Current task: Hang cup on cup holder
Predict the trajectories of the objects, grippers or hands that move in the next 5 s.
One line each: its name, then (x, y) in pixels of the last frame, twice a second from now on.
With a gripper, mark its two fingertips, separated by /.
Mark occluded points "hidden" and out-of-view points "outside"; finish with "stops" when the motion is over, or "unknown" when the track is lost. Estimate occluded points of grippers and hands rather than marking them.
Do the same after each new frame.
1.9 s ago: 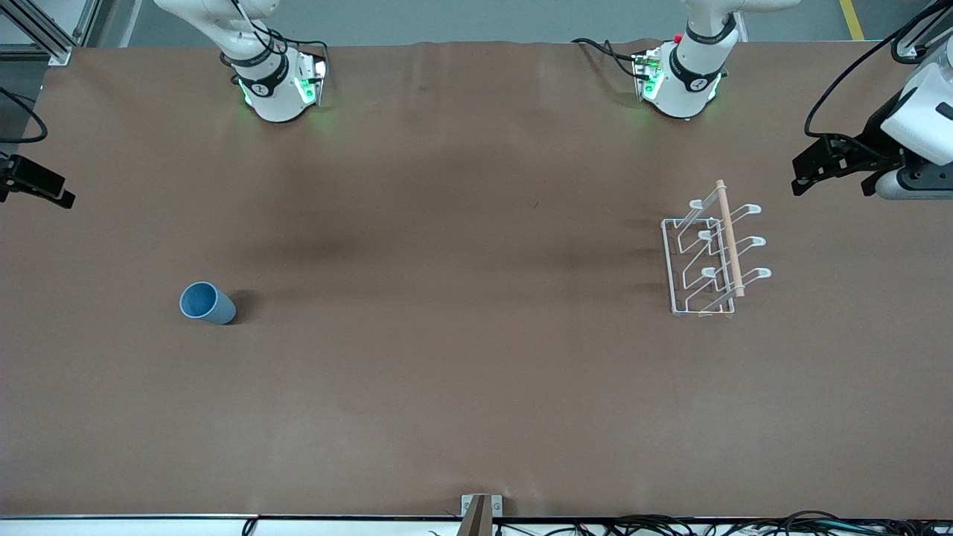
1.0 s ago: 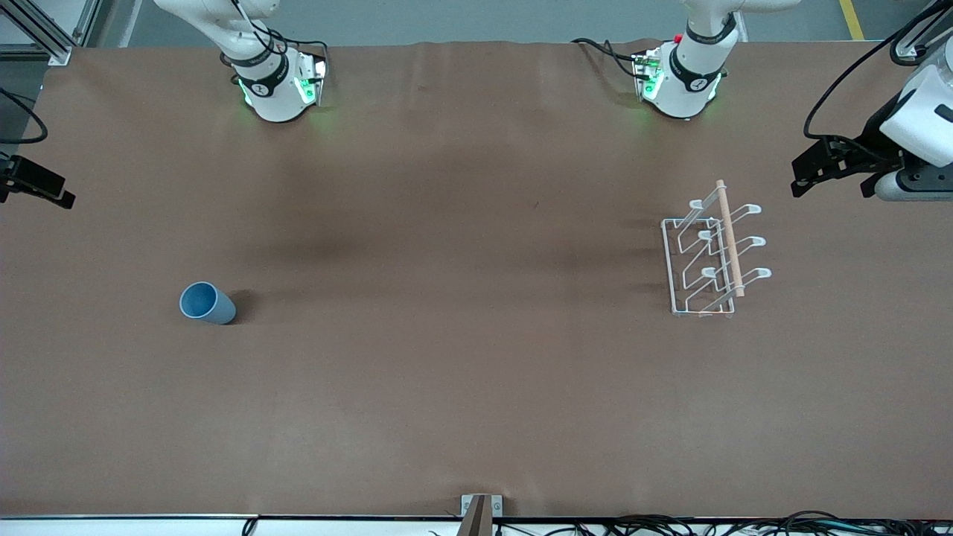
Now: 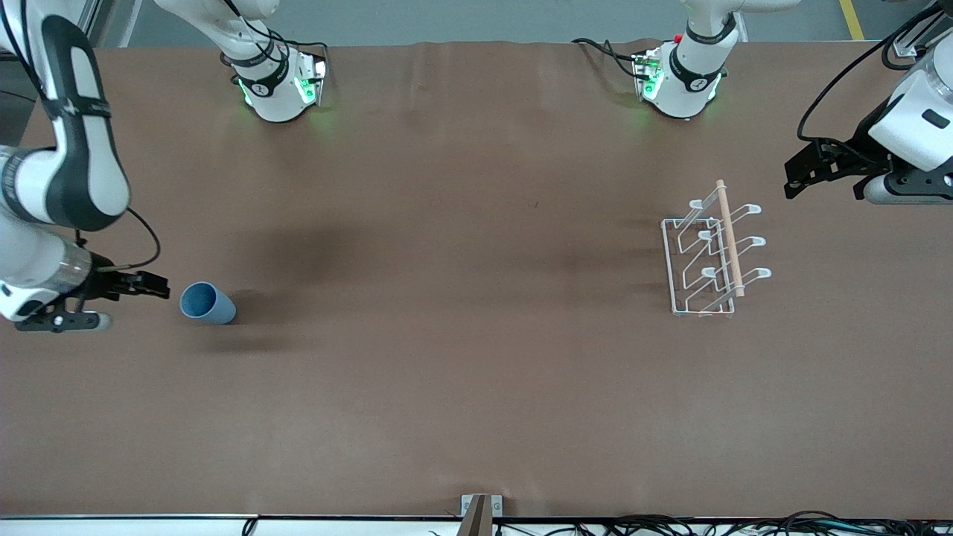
blue cup: (209, 304) (209, 304) (209, 304) (209, 304) (208, 302) (240, 272) (337, 229) (410, 193) (448, 174) stops
robot's left gripper: (790, 194)/(854, 195) (788, 196)/(852, 196) (787, 196)/(851, 197) (786, 197)/(849, 198) (785, 198)/(848, 199) (782, 199)/(846, 200) (749, 198)/(812, 212) (634, 195)/(675, 237) (520, 141)/(541, 190) (473, 132)/(491, 181) (438, 148)/(457, 195)
robot's right gripper: (117, 295)/(163, 294) (151, 306)/(193, 303) (165, 309)/(203, 306) (190, 309)/(196, 308) (183, 307)/(185, 307) (228, 275)/(230, 275) (329, 228)/(330, 228) (417, 188)/(418, 187) (441, 174)/(442, 174) stops

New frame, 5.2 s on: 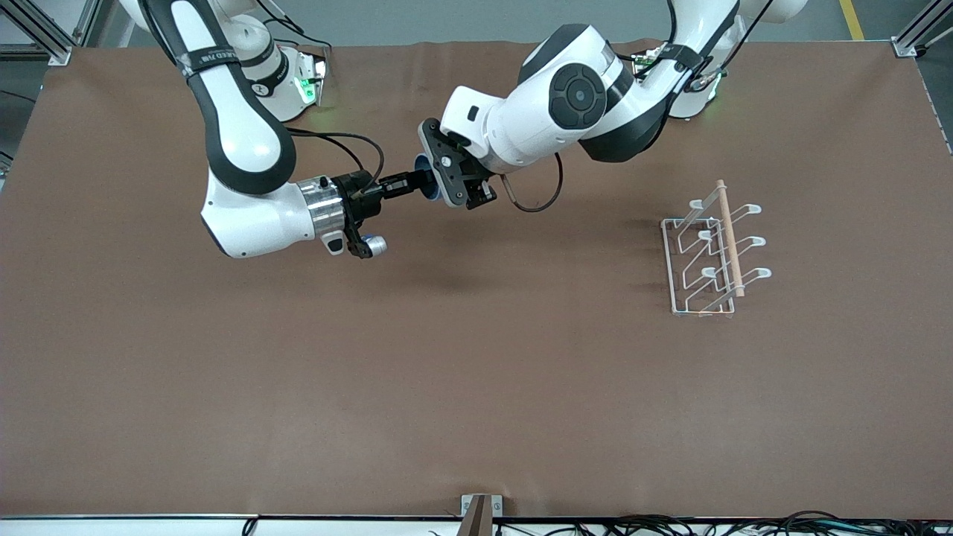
blue cup: (450, 174) (457, 178) (511, 192) (604, 204) (670, 218) (712, 248) (723, 267) (715, 274) (703, 280) stops
robot's left gripper: (438, 155)/(453, 193) (438, 155)/(453, 193) (499, 180)/(513, 217) (605, 185)/(615, 222) (674, 209)/(680, 245) (727, 238)/(729, 274) (737, 254)/(737, 290) (731, 252)/(735, 285) (727, 246)/(740, 285) (729, 263)/(774, 282) (744, 266)/(806, 274)
robot's right gripper: (444, 172)/(445, 172) (440, 173)/(447, 172) (377, 205)/(398, 205) (224, 245)/(258, 250) (116, 260)/(162, 268) (18, 234)/(80, 241) outside/(62, 217) (6, 208)/(68, 215) stops

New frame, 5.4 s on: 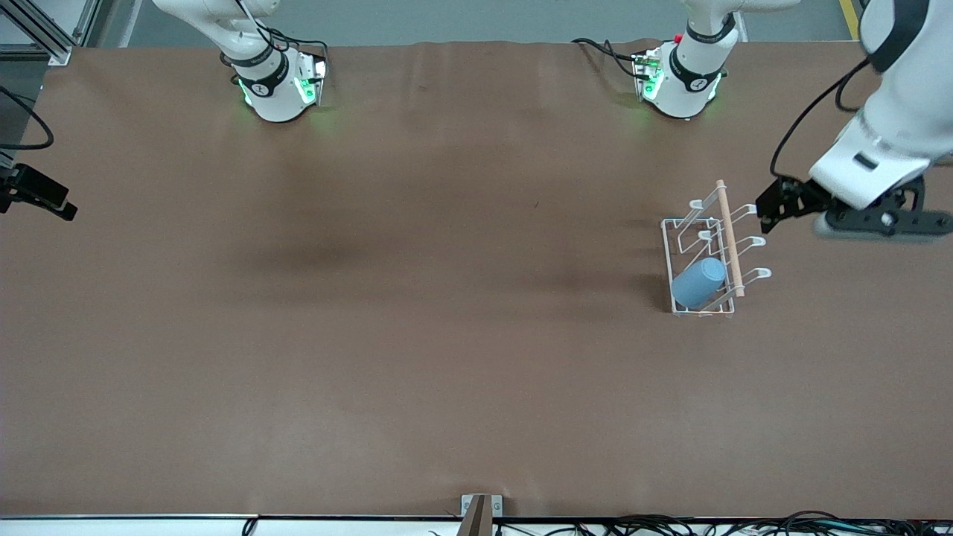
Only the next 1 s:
robot's left gripper: (766, 229)/(831, 233) (785, 200)/(846, 201) (827, 208)/(890, 206)

